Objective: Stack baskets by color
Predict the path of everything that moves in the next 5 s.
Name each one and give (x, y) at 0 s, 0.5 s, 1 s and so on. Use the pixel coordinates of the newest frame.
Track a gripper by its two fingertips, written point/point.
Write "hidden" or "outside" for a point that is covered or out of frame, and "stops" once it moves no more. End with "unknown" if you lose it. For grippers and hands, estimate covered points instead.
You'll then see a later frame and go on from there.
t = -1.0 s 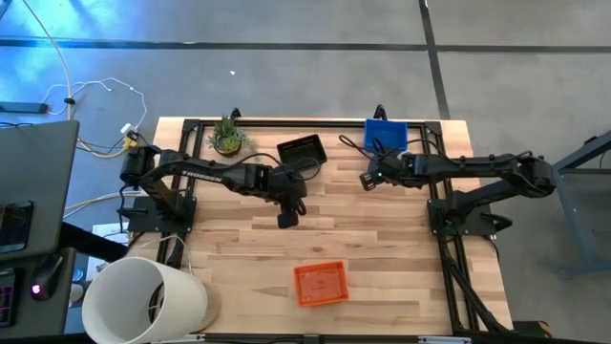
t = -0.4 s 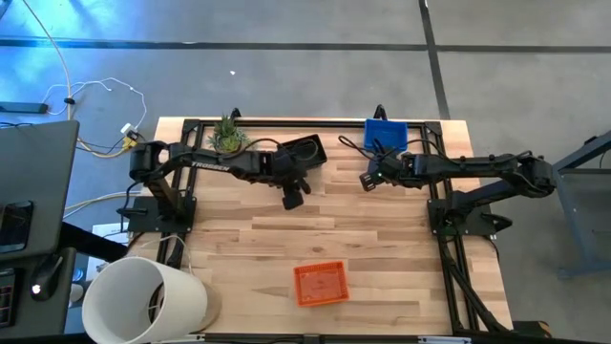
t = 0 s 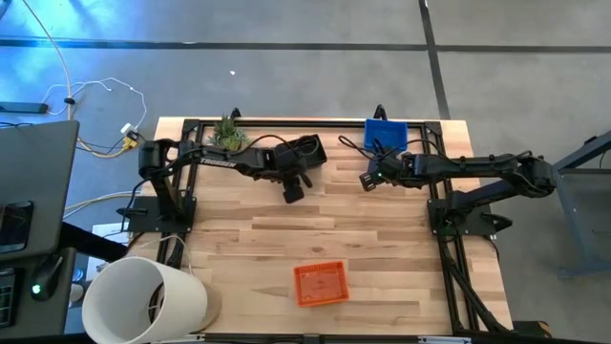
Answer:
robot's left gripper: (296, 173)/(298, 180) (291, 158)/(294, 164) (296, 164)/(298, 170) (301, 196)/(301, 203) (291, 202)/(289, 210) (273, 199)/(271, 207) (254, 197)/(252, 205) (244, 199)/(242, 206) (243, 199)/(243, 206) (244, 197)/(243, 204) (244, 191)/(244, 199)
robot's right gripper: (372, 169)/(378, 167) (372, 169)/(378, 167) (365, 178)/(371, 175) (346, 193)/(350, 189) (332, 195)/(333, 188) (367, 177)/(368, 170) (379, 179)/(380, 171) (378, 188)/(379, 182) (386, 187)/(388, 181) (381, 190)/(382, 184) (380, 188)/(381, 182)

